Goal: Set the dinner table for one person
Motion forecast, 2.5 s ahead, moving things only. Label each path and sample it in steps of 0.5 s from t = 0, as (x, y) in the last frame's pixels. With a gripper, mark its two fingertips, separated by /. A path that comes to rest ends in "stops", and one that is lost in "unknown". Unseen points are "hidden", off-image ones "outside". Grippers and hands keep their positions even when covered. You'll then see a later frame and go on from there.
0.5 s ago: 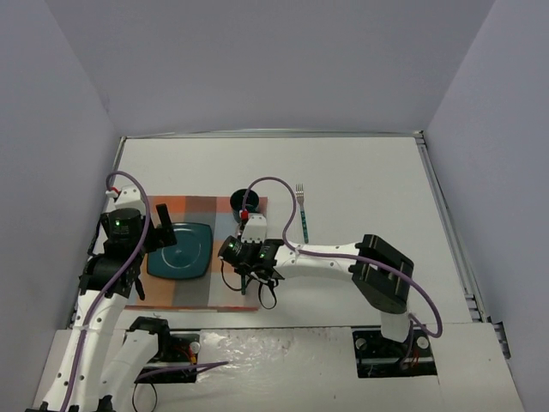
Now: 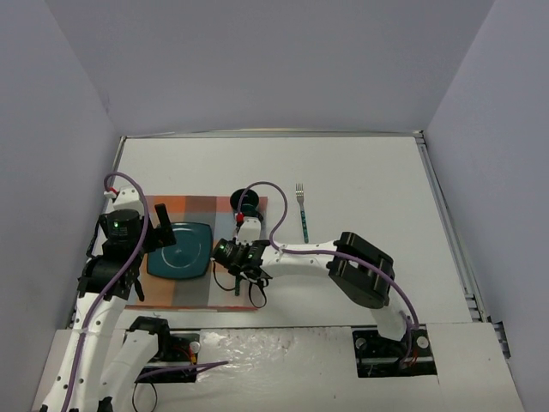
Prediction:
robot's left gripper: (135, 234)/(168, 227) (135, 234)/(168, 227) (145, 229)/(177, 223) (219, 193)/(250, 192) (285, 197)/(315, 199) (294, 204)/(321, 206)
robot's right gripper: (238, 265)/(239, 265) (230, 264)/(239, 265) (231, 245)/(262, 245) (318, 209)/(349, 217) (353, 214)/(384, 227) (354, 217)/(384, 230)

